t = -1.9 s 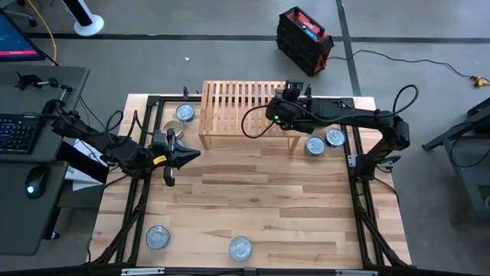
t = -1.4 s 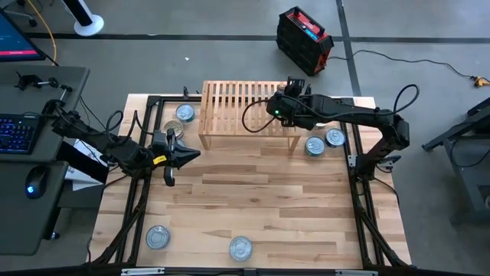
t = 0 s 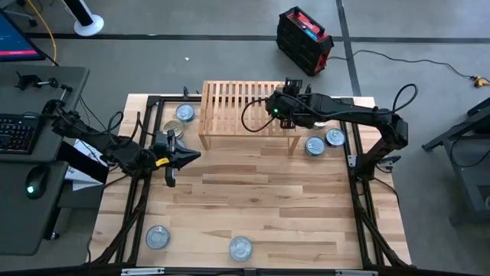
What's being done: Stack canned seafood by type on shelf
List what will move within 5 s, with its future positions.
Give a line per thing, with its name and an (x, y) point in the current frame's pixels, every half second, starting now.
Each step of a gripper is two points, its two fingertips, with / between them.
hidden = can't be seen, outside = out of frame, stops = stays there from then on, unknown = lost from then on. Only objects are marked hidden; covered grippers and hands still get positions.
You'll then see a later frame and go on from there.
blue seafood can: (240, 248) (240, 248) (240, 248) (240, 248) (240, 248) (240, 248) (240, 248) (240, 248) (240, 248) (243, 243) (249, 218)
robot's left gripper: (201, 154)/(201, 154) (201, 154)/(201, 154) (201, 154)/(201, 154) (201, 154)/(201, 154) (201, 154)/(201, 154) (201, 154)/(201, 154) (217, 189)/(217, 189) (226, 235)/(226, 235) (234, 249)/(234, 249) (237, 253)/(237, 253) (246, 214)/(246, 214)
robot's right gripper: (284, 101)/(285, 90) (284, 106)/(285, 91) (282, 106)/(284, 91) (284, 110)/(286, 94) (286, 121)/(289, 105) (282, 191)/(284, 175) (271, 239)/(271, 227) (265, 233)/(265, 221) (264, 248)/(264, 248) (253, 256)/(253, 256) (256, 253)/(256, 253)

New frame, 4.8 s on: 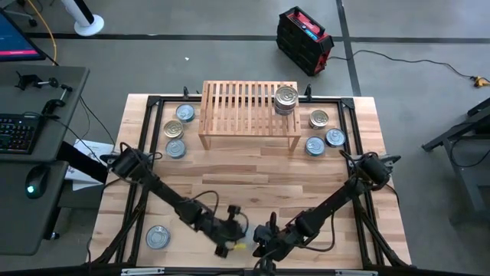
blue seafood can: (244, 240) (248, 204) (242, 195) (243, 196) (243, 198) (246, 207) (257, 219) (259, 222) (257, 221) (255, 221) (253, 220)
robot's left gripper: (244, 234)/(244, 235) (246, 203)/(246, 203) (238, 197)/(238, 197) (235, 193)/(235, 193) (235, 197)/(235, 197) (237, 197)/(237, 197) (228, 192)/(228, 192) (237, 207)/(237, 207) (253, 216)/(253, 216) (249, 218)/(249, 218) (248, 215)/(248, 215)
robot's right gripper: (254, 256)/(254, 256) (263, 235)/(263, 235) (259, 207)/(259, 207) (256, 197)/(256, 197) (252, 193)/(252, 193) (238, 197)/(238, 197) (248, 198)/(248, 197) (284, 226)/(286, 222) (274, 227)/(274, 227) (264, 222)/(264, 222) (258, 218)/(258, 218)

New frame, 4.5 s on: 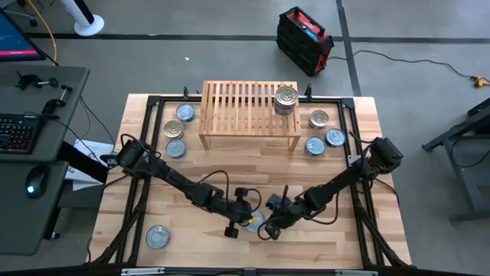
blue seafood can: (255, 221) (253, 220) (250, 218) (249, 218) (250, 218) (250, 219) (247, 218) (243, 210) hidden hidden hidden
robot's left gripper: (249, 217)/(249, 217) (247, 214)/(247, 214) (240, 211)/(240, 211) (240, 212)/(240, 212) (240, 215)/(240, 215) (241, 219)/(241, 219) (240, 219)/(240, 219) (240, 219)/(240, 219) (225, 213)/(225, 213) (205, 183)/(205, 183) (198, 178)/(198, 178)
robot's right gripper: (263, 222)/(263, 222) (258, 218)/(258, 218) (267, 218)/(267, 218) (268, 216)/(268, 216) (268, 218)/(268, 218) (261, 220)/(261, 220) (258, 220)/(258, 220) (254, 216)/(254, 216) (253, 212)/(253, 212) (240, 199)/(244, 192) (236, 203)/(247, 192)

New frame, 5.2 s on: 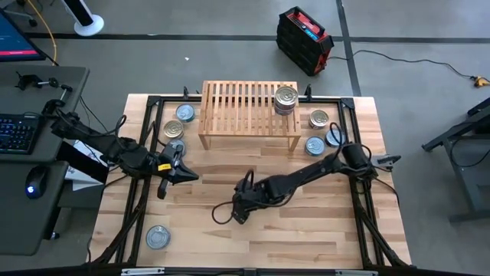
blue seafood can: hidden (237, 197) (254, 201) (260, 164) (253, 110) (258, 91) (261, 87) (256, 92) (253, 102) (254, 109) (255, 110)
robot's left gripper: (198, 178)/(198, 178) (198, 177)/(198, 177) (196, 182)/(196, 182) (200, 161)/(200, 161) (201, 147)/(201, 147) (190, 148)/(190, 148) (187, 142)/(187, 142) (190, 138)/(190, 138) stops
robot's right gripper: (238, 210)/(248, 199) (237, 207)/(240, 203) (280, 202)/(283, 198) (255, 169)/(256, 170) (247, 110)/(249, 112) (259, 96)/(263, 97) (259, 92)/(263, 93) (252, 105)/(255, 107) (251, 105)/(257, 109) (256, 109)/(264, 113) (246, 114)/(253, 114)

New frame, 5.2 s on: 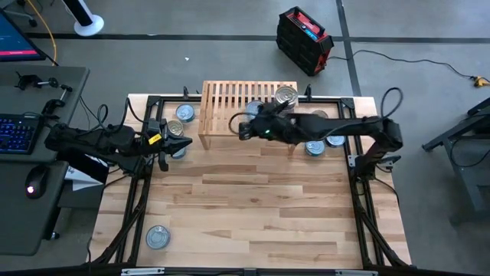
blue seafood can: (255, 110) (257, 109) (258, 109) (259, 108) (259, 107) (261, 107) stops
robot's right gripper: (245, 124)/(246, 123) (246, 120)/(246, 120) (253, 116)/(253, 116) (251, 106)/(251, 106) (246, 101)/(246, 101) (245, 99)/(245, 99) (230, 104)/(230, 104) (243, 101)/(243, 101) (249, 103)/(249, 103) (244, 97)/(244, 97) (231, 151)/(231, 151)

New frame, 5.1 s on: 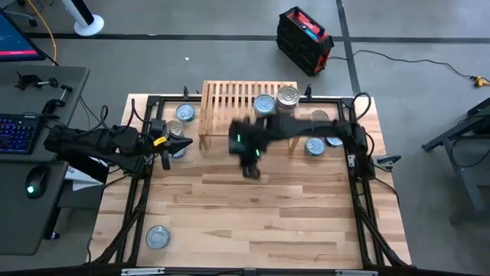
teal seafood can: (315, 146) (315, 146) (315, 146) (315, 146) (309, 162) (302, 178) (255, 194) (236, 196) (235, 197) (233, 199) (230, 199)
robot's left gripper: (193, 141)/(193, 141) (202, 156)/(202, 156) (210, 153)/(210, 153) (216, 162)/(216, 162) (207, 183)/(207, 183) (187, 184)/(187, 184) (205, 195)/(205, 195) (220, 203)/(220, 203) (227, 196)/(227, 196) stops
robot's right gripper: (241, 168)/(241, 168) (281, 202)/(281, 202) (322, 149)/(322, 149) (319, 144)/(319, 144) (317, 152)/(317, 152) (304, 183)/(304, 183) (256, 203)/(256, 203) (243, 201)/(243, 201) (250, 198)/(250, 198) (241, 200)/(241, 200) (233, 193)/(233, 193)

